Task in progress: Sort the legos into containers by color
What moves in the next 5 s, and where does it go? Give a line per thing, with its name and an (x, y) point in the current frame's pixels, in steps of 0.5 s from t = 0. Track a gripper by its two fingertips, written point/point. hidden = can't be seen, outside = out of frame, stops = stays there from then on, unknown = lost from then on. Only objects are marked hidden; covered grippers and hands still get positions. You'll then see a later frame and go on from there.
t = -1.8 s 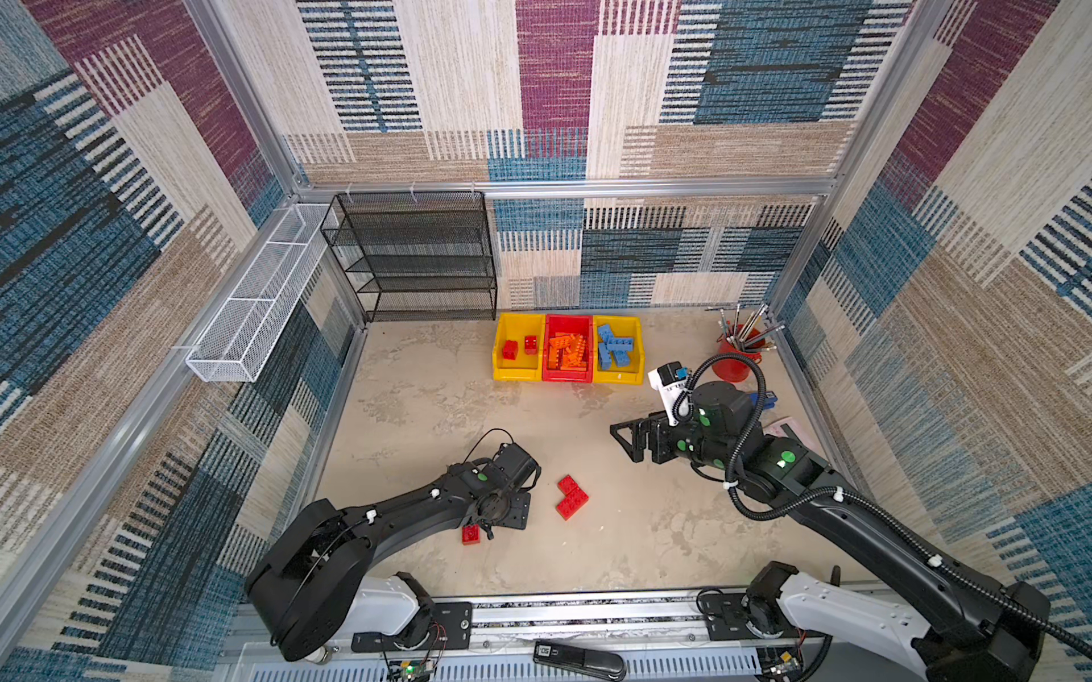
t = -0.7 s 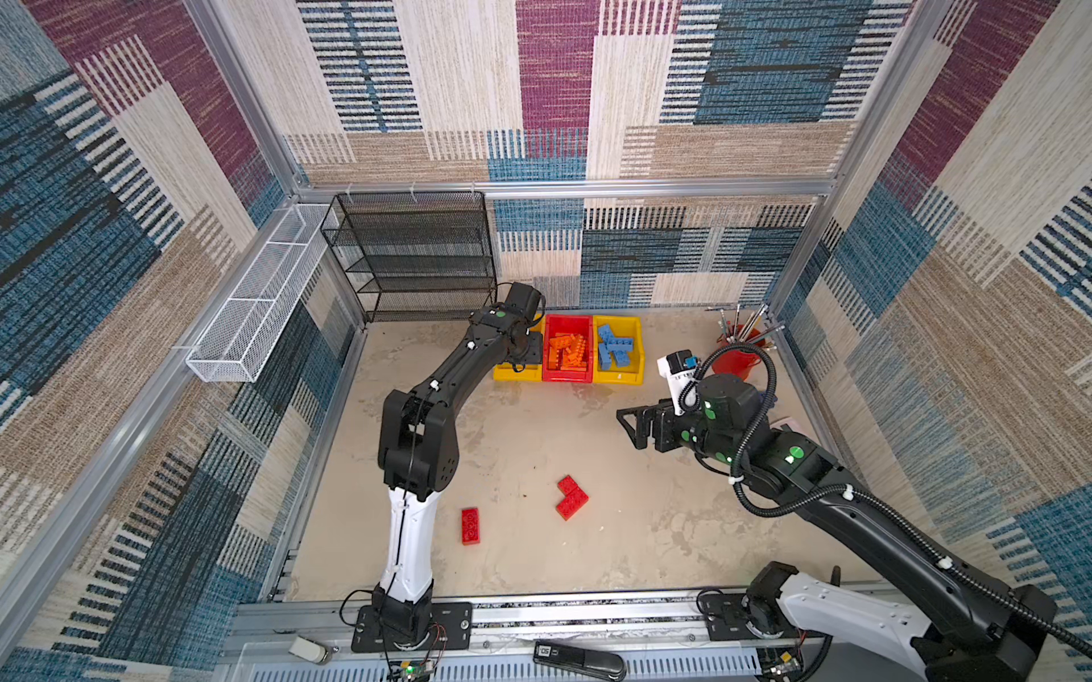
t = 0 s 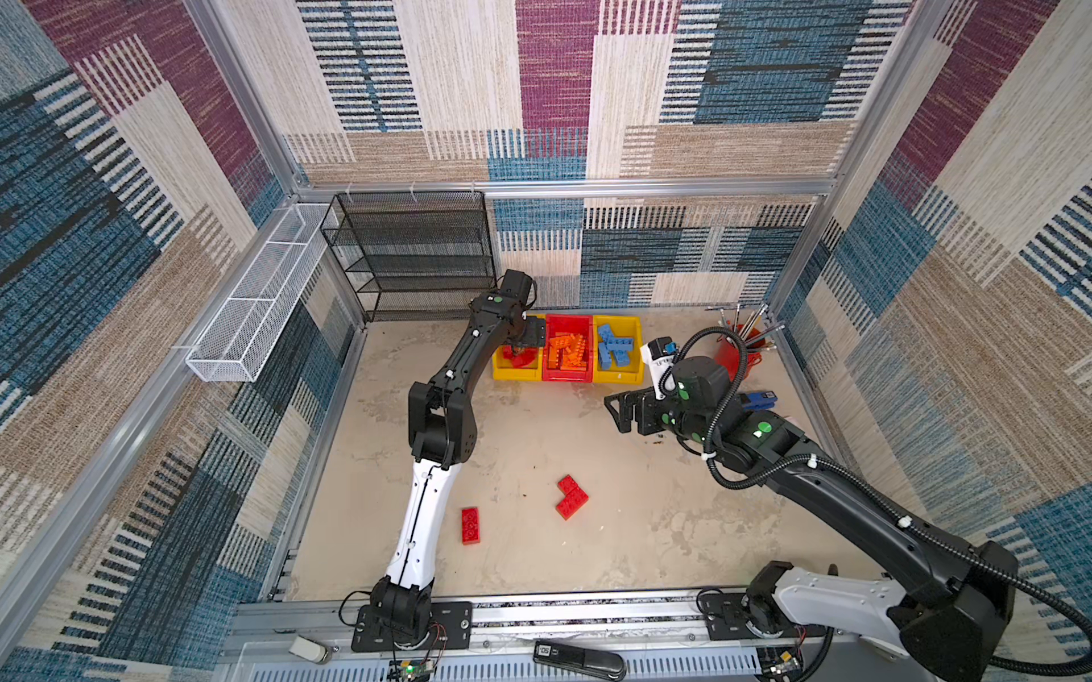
long red lego brick: (469, 525) (469, 525) (469, 525) (469, 525) hidden hidden (529, 350) stops
left gripper: (508, 350)/(531, 353) (490, 401)/(514, 404) (462, 505)/(487, 510) (457, 525)/(483, 530) (464, 525)/(481, 529) (505, 404)/(520, 407) (518, 348)/(534, 351) (517, 350)/(536, 353) (513, 376)/(536, 380) (507, 436)/(531, 443) (544, 496)/(563, 511)
right gripper: (604, 399)/(614, 399) (595, 407)/(606, 407) (593, 424)/(603, 423) (595, 440)/(607, 438) (597, 440)/(609, 438) (604, 428)/(616, 426) (600, 403)/(611, 403) (594, 398)/(605, 398) (603, 409)/(613, 408) (618, 433)/(628, 431) (625, 443)/(636, 442)

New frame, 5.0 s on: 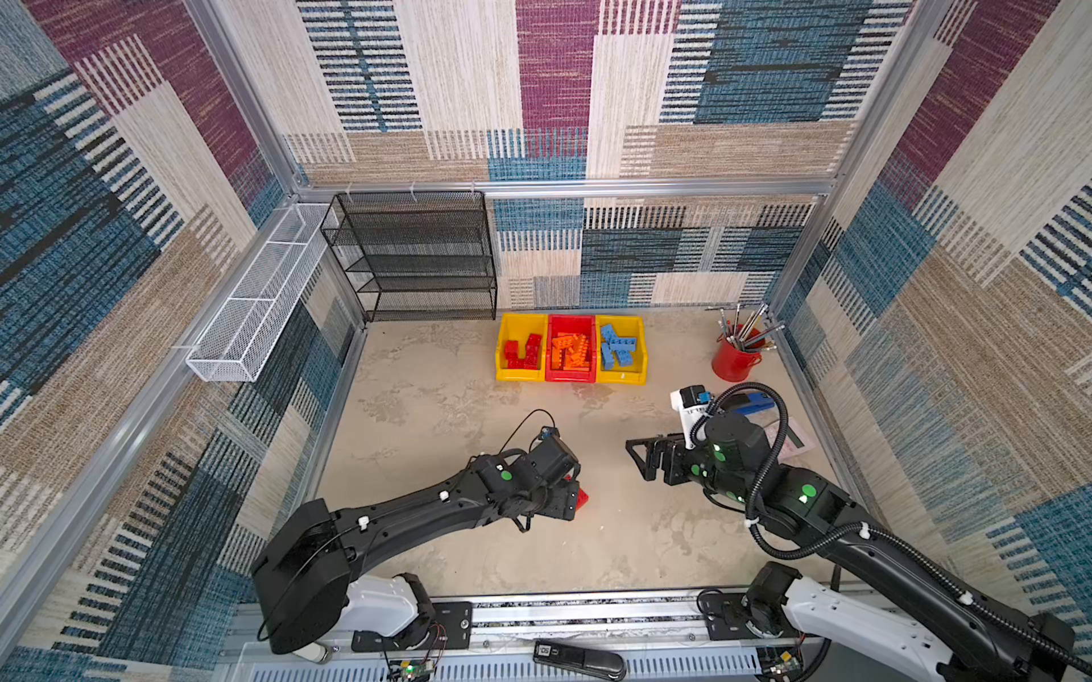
long red lego brick: (572, 503) hidden hidden hidden hidden (520, 350) (520, 349) hidden (520, 344) stops
left gripper: (544, 496)/(563, 511) (558, 500)/(575, 518) (563, 498)/(575, 510) (564, 475)/(576, 486) (537, 414)/(550, 420) (521, 363)/(534, 367) (513, 347)/(532, 351) (510, 358)/(532, 363) (532, 469)/(553, 481) (553, 476)/(570, 489) (556, 476)/(570, 485)
right gripper: (625, 443)/(636, 442) (635, 450)/(647, 448) (641, 453)/(651, 452) (646, 450)/(656, 448) (637, 435)/(647, 433) (616, 410)/(627, 408) (612, 391)/(621, 389) (618, 382)/(628, 380) (642, 411)/(652, 409) stops

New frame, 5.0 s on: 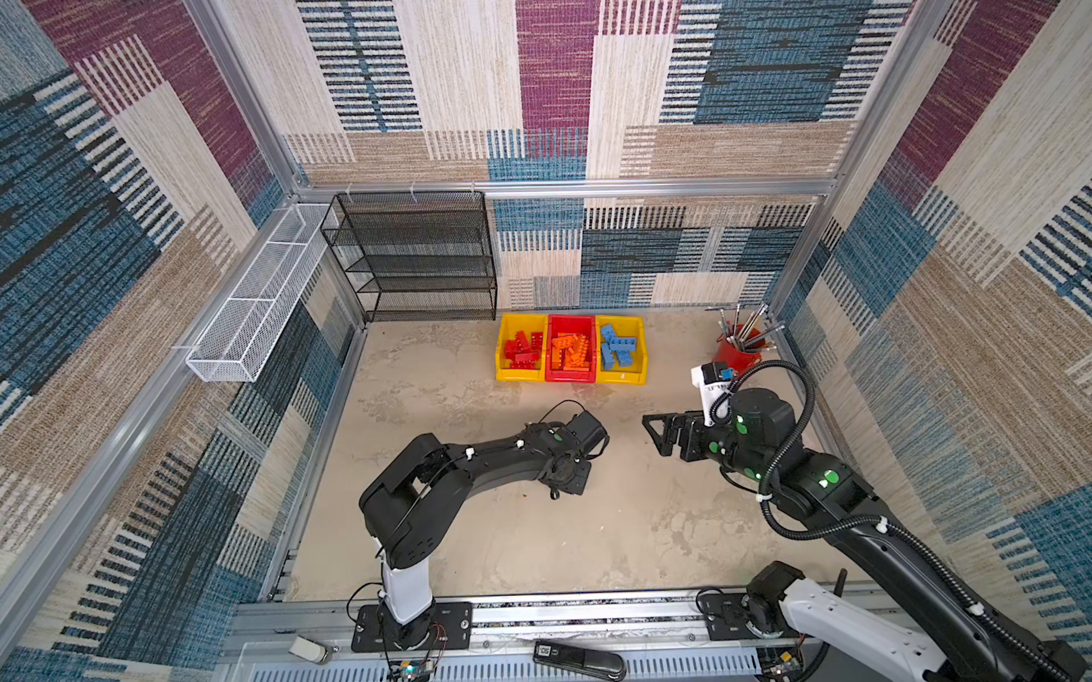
left gripper: (556, 476)/(570, 484) (541, 406)/(555, 411) (523, 352)/(537, 355) (514, 347)/(534, 352) (489, 361)/(514, 366) (435, 426)/(472, 429) (414, 426)/(461, 424) (404, 419)/(452, 414) (403, 406)/(445, 403) stops
right gripper: (642, 418)/(652, 416) (637, 402)/(647, 400) (617, 396)/(627, 395) (613, 389)/(621, 387) (619, 394)/(628, 392) (638, 415)/(650, 413) (667, 426)/(703, 420) (702, 413)/(739, 410) (706, 400)/(743, 396) stops

